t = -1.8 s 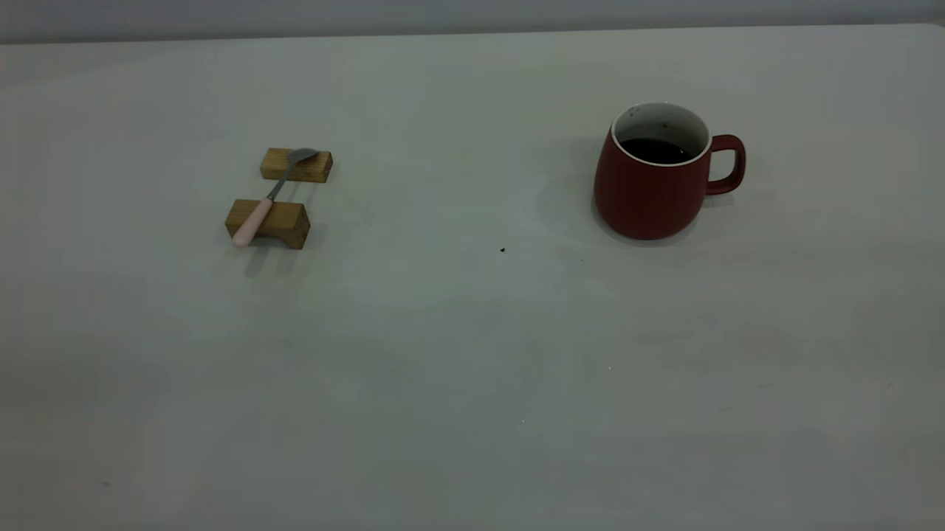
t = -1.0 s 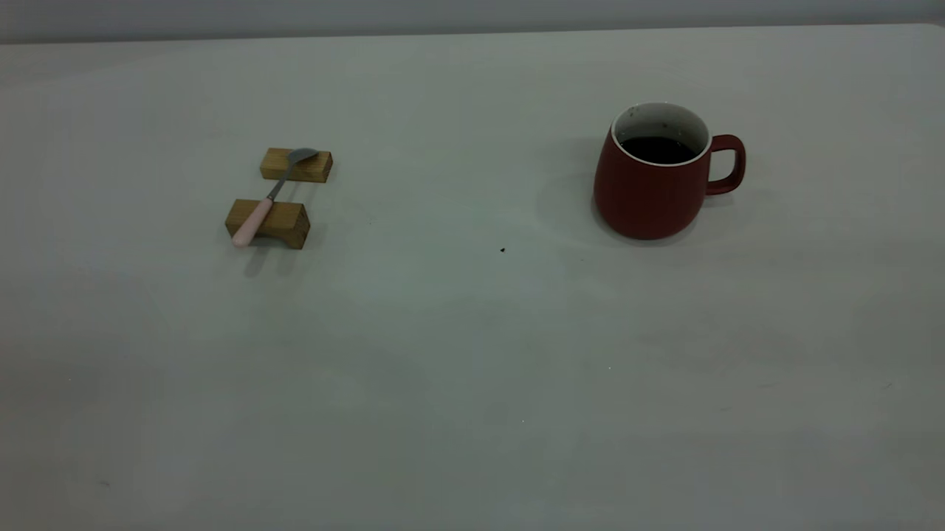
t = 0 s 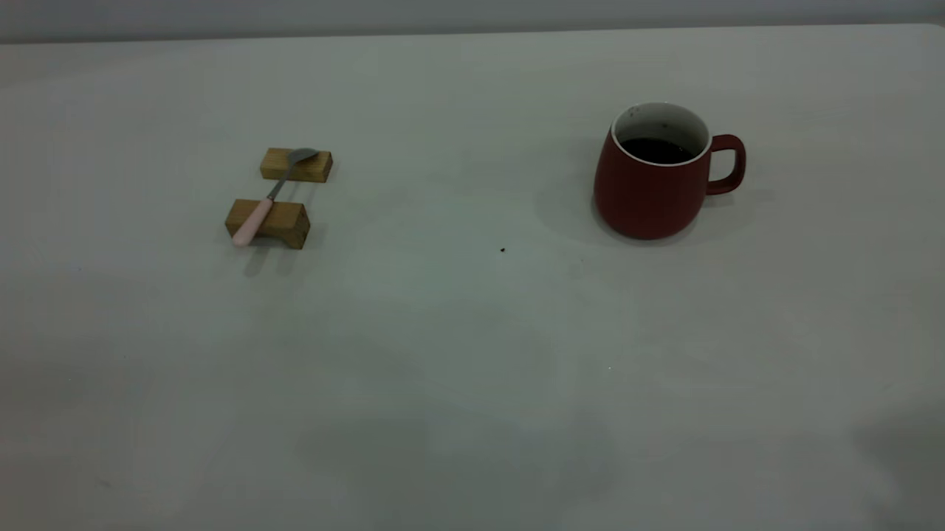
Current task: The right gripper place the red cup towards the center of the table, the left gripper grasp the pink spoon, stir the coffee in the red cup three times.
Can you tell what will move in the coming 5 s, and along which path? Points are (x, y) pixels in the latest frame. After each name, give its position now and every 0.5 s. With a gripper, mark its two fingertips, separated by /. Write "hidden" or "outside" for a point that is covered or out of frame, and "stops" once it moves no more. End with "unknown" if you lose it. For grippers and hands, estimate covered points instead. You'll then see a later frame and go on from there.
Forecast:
red cup: (660, 171) (660, 171) (660, 171) (660, 171) (625, 175) (582, 180) (541, 181) (518, 179) (501, 178) stops
robot's right gripper: outside (880, 50)/(924, 15) (779, 126)/(795, 80) (737, 171)/(742, 124) (708, 187)/(707, 142) (637, 200)/(638, 154) (565, 200)/(576, 155) (559, 185)/(580, 144) outside outside outside

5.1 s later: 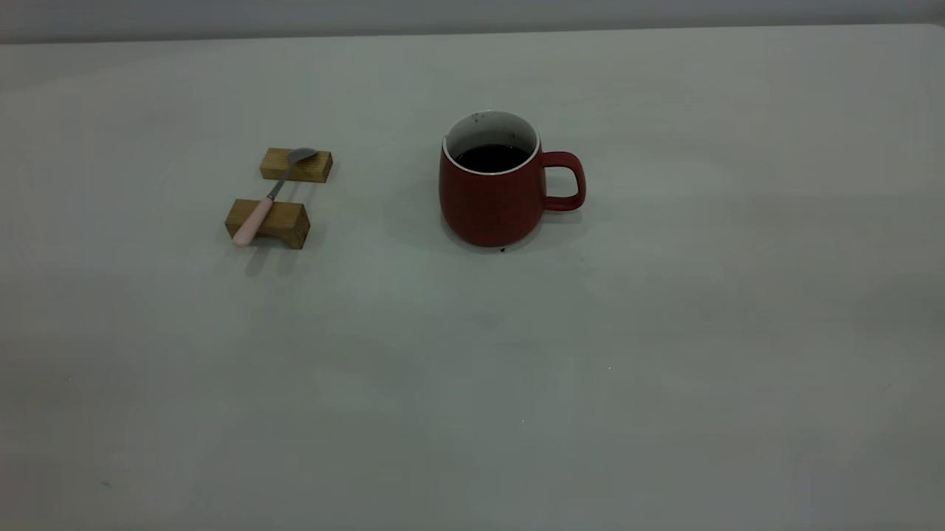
pink-handled spoon: (273, 198) (273, 198) (273, 198) (273, 198) (273, 198) (273, 198) (273, 198) (278, 177) (292, 120) (305, 63) (347, 27)
robot's left gripper: outside outside outside outside outside outside/(89, 72) (171, 211)/(243, 208) (200, 247)/(264, 246) (234, 252)/(262, 252) (243, 163)/(261, 161) (373, 11)/outside

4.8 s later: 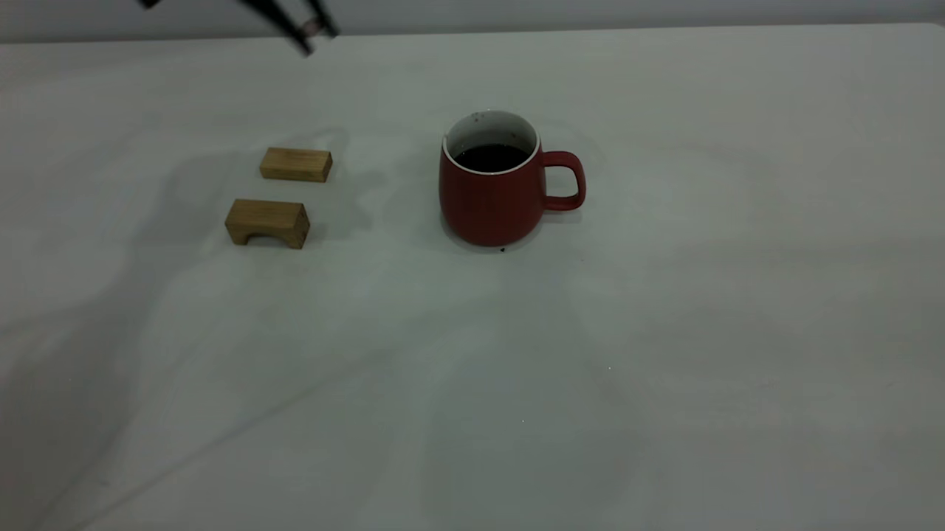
pink-handled spoon: (314, 24) (416, 35) (498, 56) (519, 103) (528, 138) (499, 135) (470, 133) (477, 131) (494, 148) (503, 163) (503, 165)
robot's left gripper: (316, 49)/(336, 35) outside outside (542, 99)/(550, 83) (557, 109)/(563, 94) (537, 90)/(544, 73) (498, 90)/(505, 74) (518, 110)/(526, 95) (538, 108)/(546, 92) (524, 126)/(552, 79) outside

